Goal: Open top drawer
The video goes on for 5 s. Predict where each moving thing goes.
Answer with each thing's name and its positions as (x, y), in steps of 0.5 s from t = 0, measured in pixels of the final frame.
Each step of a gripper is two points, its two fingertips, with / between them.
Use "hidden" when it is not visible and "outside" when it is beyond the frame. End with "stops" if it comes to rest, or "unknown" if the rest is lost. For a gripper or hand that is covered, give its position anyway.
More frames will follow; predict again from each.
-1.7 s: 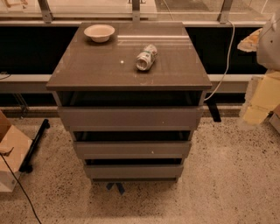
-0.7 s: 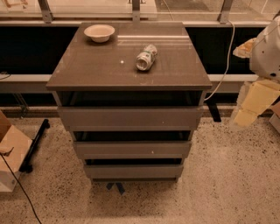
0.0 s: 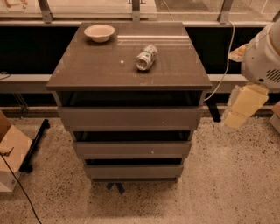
gripper with yellow fingers: (229, 56)/(225, 129) (207, 69)/(197, 133) (196, 76)/(183, 136) (190, 79)/(175, 138) (184, 82)/(167, 140) (181, 89)/(162, 141) (178, 96)/(157, 142) (180, 100)/(159, 141) (182, 99)/(162, 135) (178, 98)/(163, 126) (176, 100)/(164, 122)

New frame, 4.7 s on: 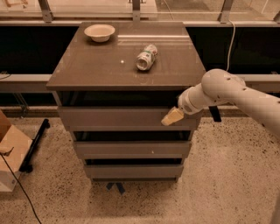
grey top drawer: (130, 109) (130, 110) (130, 110) (130, 112) (130, 114) (130, 114) (130, 112) (130, 115) (130, 116) (130, 118) (130, 119)
gripper with yellow fingers: (177, 98)/(163, 123) (175, 101)/(165, 121) (173, 104)/(166, 119) (172, 108)/(168, 118) (171, 110)/(168, 120) (170, 110)/(166, 123) (175, 104)/(162, 134) (176, 110)/(165, 137) (176, 114)/(167, 137) (175, 117)/(169, 135) (174, 121)/(171, 133)

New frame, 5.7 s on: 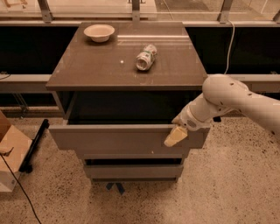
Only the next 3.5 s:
grey top drawer: (129, 121) (130, 122) (130, 124) (129, 126) (129, 129) (129, 129) (129, 129) (129, 132)
gripper with yellow fingers: (172, 122)/(166, 144) (179, 122)/(166, 161) (178, 128)/(168, 158) (176, 132)/(169, 152) (175, 137)/(171, 152) (175, 137)/(170, 155) (175, 135)/(168, 164) (177, 139)/(172, 177)

